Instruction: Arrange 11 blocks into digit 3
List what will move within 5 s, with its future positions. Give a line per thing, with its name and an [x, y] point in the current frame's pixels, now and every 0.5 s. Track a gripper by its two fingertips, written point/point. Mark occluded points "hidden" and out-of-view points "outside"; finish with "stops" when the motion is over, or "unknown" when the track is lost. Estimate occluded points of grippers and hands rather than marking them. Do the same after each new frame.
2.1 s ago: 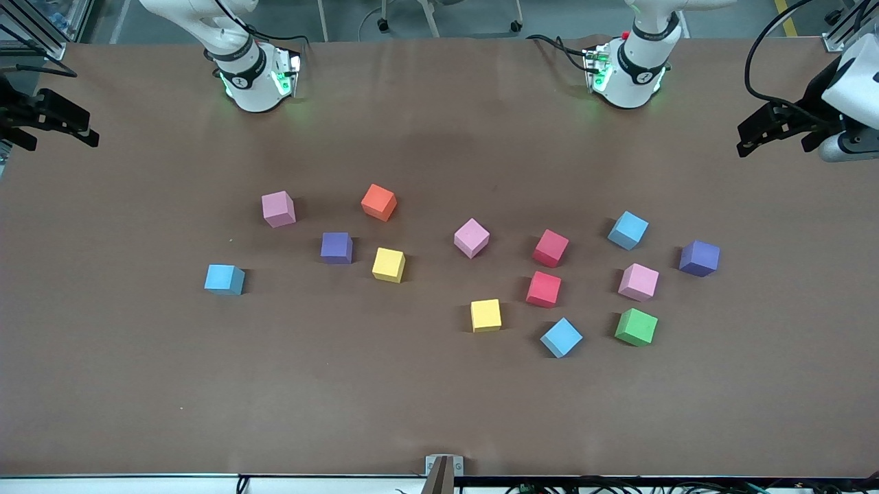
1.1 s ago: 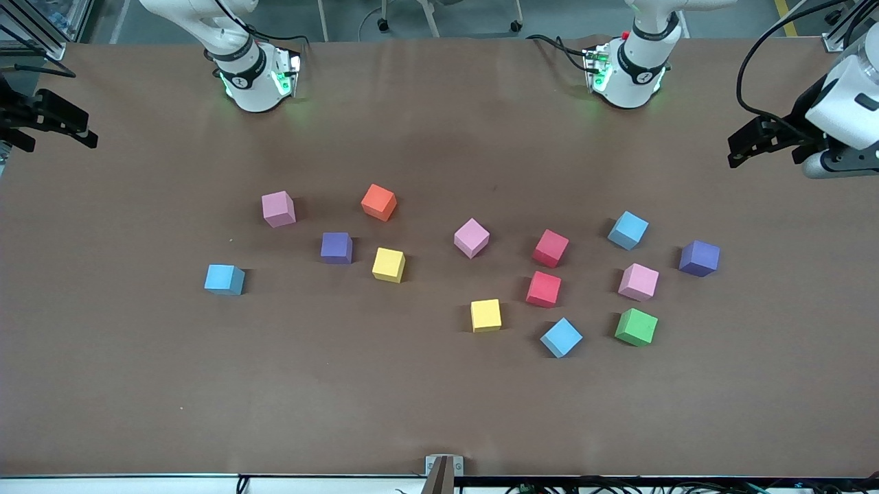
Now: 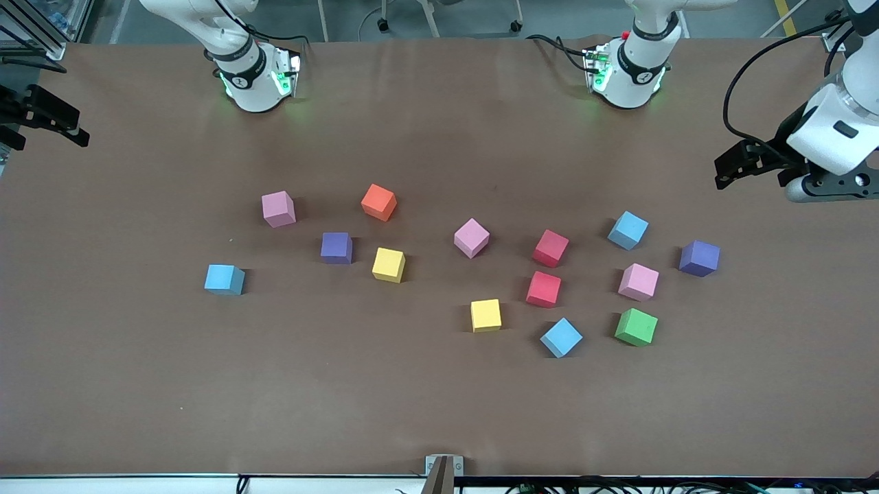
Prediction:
pink cube: [471, 237] [471, 237] [471, 237] [471, 237] [471, 237] [471, 237] hidden [470, 242] hidden [442, 181] [444, 181]
robot's left gripper: [719, 185]/[777, 182] [706, 186]/[763, 185] [565, 236]/[613, 240] [501, 259]/[540, 246] [472, 253]/[502, 232] [463, 256]/[490, 233] [458, 252]/[484, 230] [460, 247]/[477, 235] [433, 206]/[453, 202] [431, 182]/[451, 181] [433, 182]/[452, 182]

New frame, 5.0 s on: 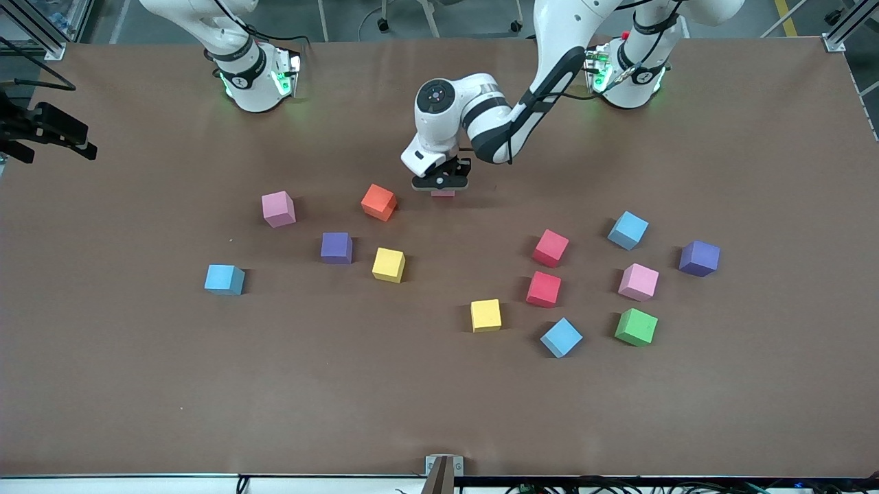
robot's left gripper: [433, 182]/[451, 182] [432, 183]/[453, 184] [421, 188]/[456, 187] [461, 216]/[500, 208] [548, 256]/[590, 256] [580, 255]/[619, 266] [555, 245]/[590, 260] [536, 239]/[569, 254] [535, 240]/[564, 254] [534, 244]/[555, 249] [527, 245]/[549, 241]

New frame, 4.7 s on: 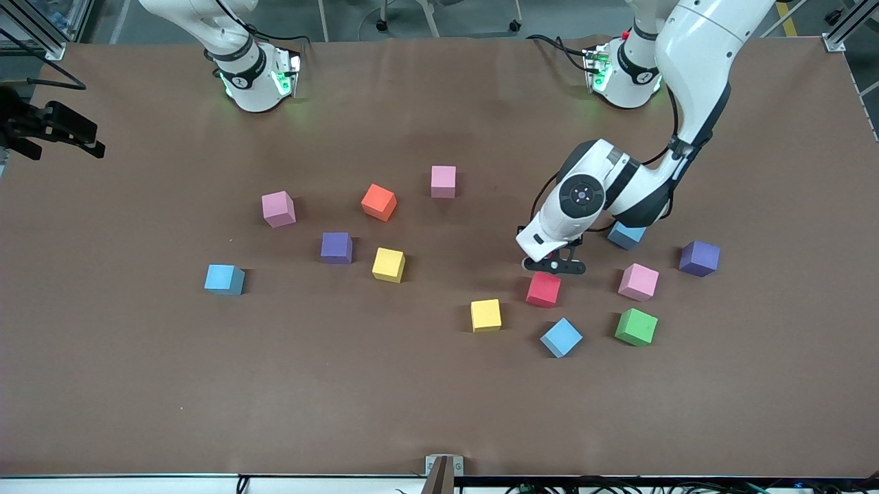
red cube: hidden [540, 244] [530, 235] [519, 224] [505, 209] [493, 199] [483, 190] [477, 185] [473, 182] stops
robot's left gripper: [531, 244]/[553, 246] [526, 244]/[546, 237] [520, 239]/[537, 226] [512, 233]/[521, 213] [500, 219]/[503, 198] [491, 210]/[490, 189] [480, 200]/[478, 179] [475, 197]/[473, 177] stops
robot's right gripper: [42, 154]/[101, 153] [41, 156]/[100, 154] [41, 156]/[100, 154] [41, 156]/[100, 154] [42, 156]/[101, 154] [39, 156]/[99, 154] [41, 156]/[101, 154] [41, 156]/[101, 154] [42, 156]/[101, 154] [42, 155]/[101, 153] [81, 222]/[134, 222]

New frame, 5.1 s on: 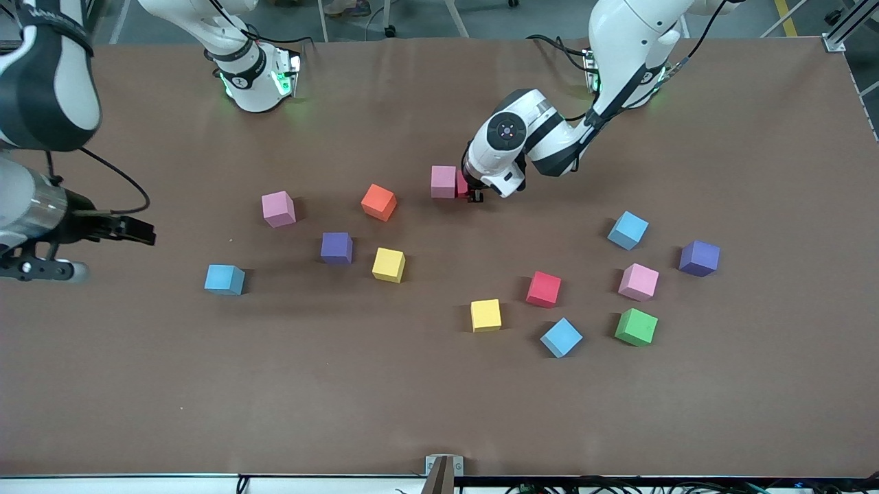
orange cube: [379, 202] [379, 202] [379, 202] [379, 202] [379, 204] [381, 204] [386, 199] [390, 195] [398, 189] [405, 184] [411, 183]
robot's left gripper: [469, 194]/[468, 175] [466, 193]/[465, 174] [465, 194]/[465, 174] [465, 195]/[465, 172] [461, 195]/[462, 163] [459, 190]/[461, 156] [471, 214]/[478, 175] [516, 263]/[526, 225] [541, 287]/[560, 252] [573, 306]/[598, 273] [627, 307]/[658, 277]
robot's right gripper: [98, 235]/[149, 238] [208, 238]/[249, 251] [318, 223]/[353, 236] [359, 194]/[391, 207] [360, 198]/[391, 211] [367, 205]/[386, 215] [374, 193]/[386, 209] [380, 190]/[383, 210] [390, 182]/[392, 201] [398, 177]/[400, 196] [403, 177]/[404, 196]

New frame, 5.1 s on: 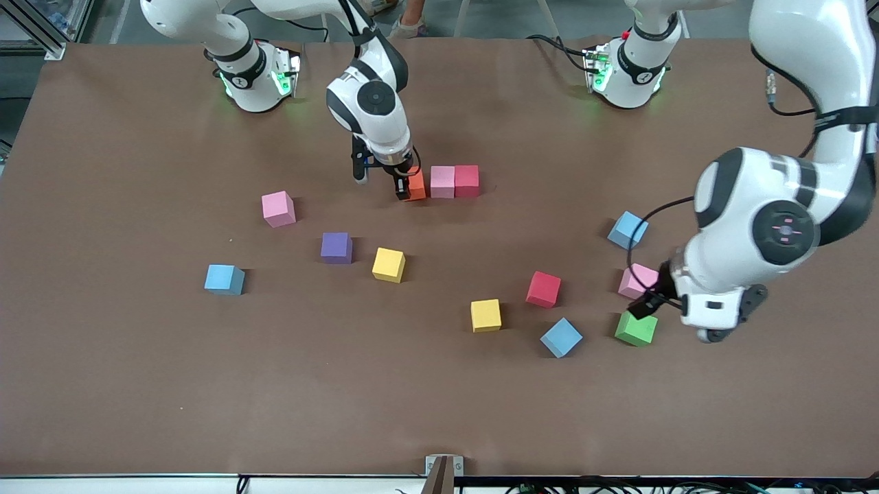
robot's left gripper: [637, 308]/[669, 279] [677, 294]/[718, 271] [675, 288]/[719, 276] [695, 275]/[743, 268] [710, 249]/[764, 244] [715, 203]/[771, 200] [729, 175]/[787, 172] [723, 173]/[781, 170] stops

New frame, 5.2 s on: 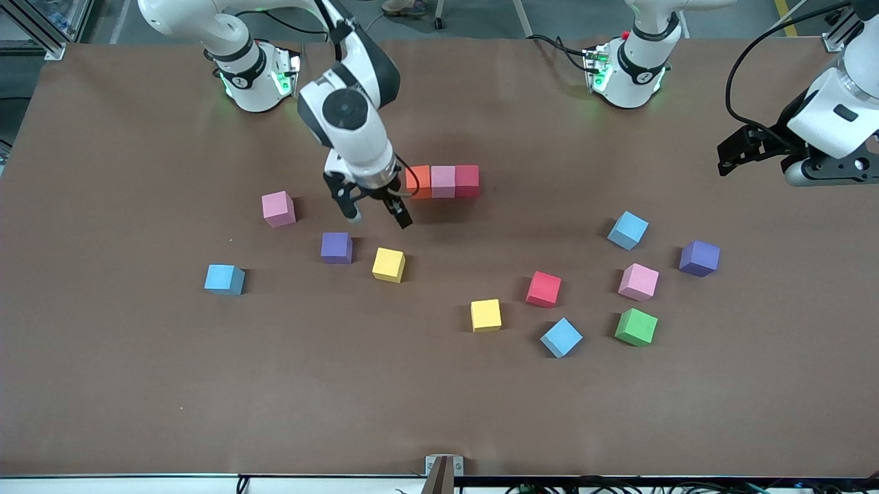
yellow cube: [389, 265] [389, 265] [389, 265] [389, 265] [390, 262] [411, 234] [414, 219] [415, 216] [417, 212] stops
robot's right gripper: [386, 196]/[404, 224] [384, 240]/[413, 260] [373, 254]/[406, 268] [372, 260]/[404, 269] [379, 263]/[399, 266] [402, 234]/[423, 234] [403, 218]/[423, 218] [402, 216]/[423, 215] [406, 211]/[426, 210] stops

